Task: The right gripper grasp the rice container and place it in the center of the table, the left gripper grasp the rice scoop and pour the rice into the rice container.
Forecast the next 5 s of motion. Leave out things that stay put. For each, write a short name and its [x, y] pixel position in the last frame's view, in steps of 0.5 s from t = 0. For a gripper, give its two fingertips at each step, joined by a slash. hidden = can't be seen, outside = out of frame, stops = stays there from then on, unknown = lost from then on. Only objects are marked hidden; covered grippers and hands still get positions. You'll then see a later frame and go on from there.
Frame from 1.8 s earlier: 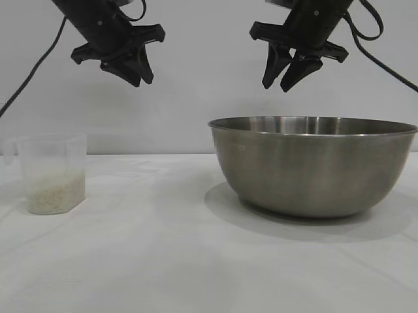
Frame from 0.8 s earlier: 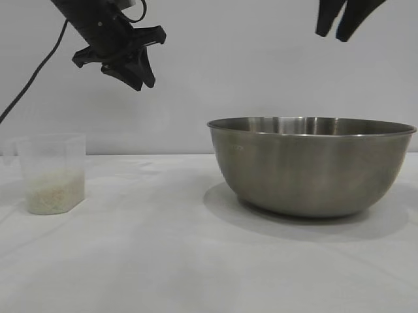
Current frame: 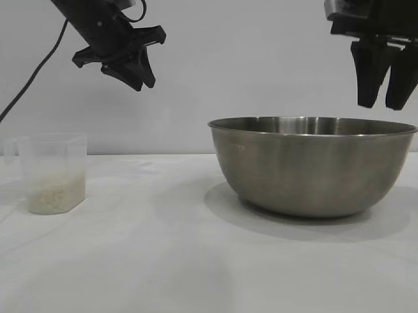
stainless steel bowl: [313, 164] [315, 164] [300, 164] [261, 166] stops
left gripper: [138, 90]/[152, 87] [138, 90]/[152, 86] [138, 89]/[152, 86] [138, 89]/[152, 86] [138, 89]/[152, 86] [136, 78]/[149, 74] [129, 54]/[144, 51] [64, 38]/[86, 37] outside outside outside
right gripper: [366, 106]/[394, 109] [379, 137]/[396, 139] [371, 151]/[383, 153] [333, 151]/[344, 153] [321, 83]/[367, 87] outside outside outside outside outside outside

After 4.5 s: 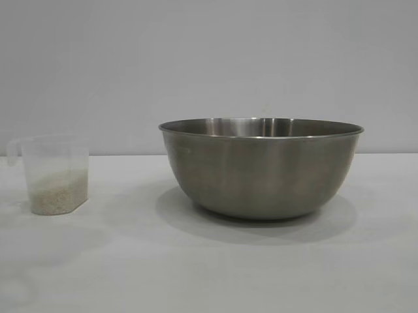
clear plastic rice scoop: [52, 173] [52, 173] [53, 173] [64, 170] [76, 167] [115, 120] [181, 70] [212, 86] [221, 94] [226, 84] [197, 45]
left gripper: outside outside outside outside [64, 145]/[69, 140] [96, 95]/[104, 90] [174, 37]/[184, 33] [221, 46]/[231, 41] [236, 54]/[249, 47] [242, 48]/[255, 39] [215, 13]/[225, 7]

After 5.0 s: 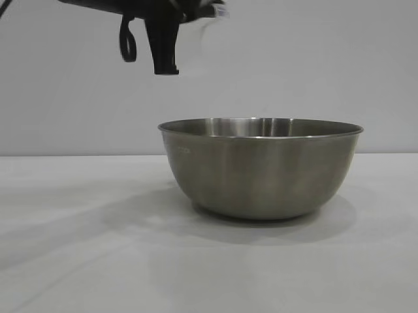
clear plastic rice scoop: [197, 45] [166, 35] [138, 45] [63, 88] [71, 155] [82, 168] [88, 175] stops
left gripper: [215, 13]/[225, 7] [148, 9]/[158, 6] [116, 31]/[126, 27] [35, 80]/[46, 78] [50, 144]/[60, 140] [61, 153]/[67, 146] [48, 165]/[55, 157] [27, 129]/[38, 123] [29, 76]/[39, 72] outside outside

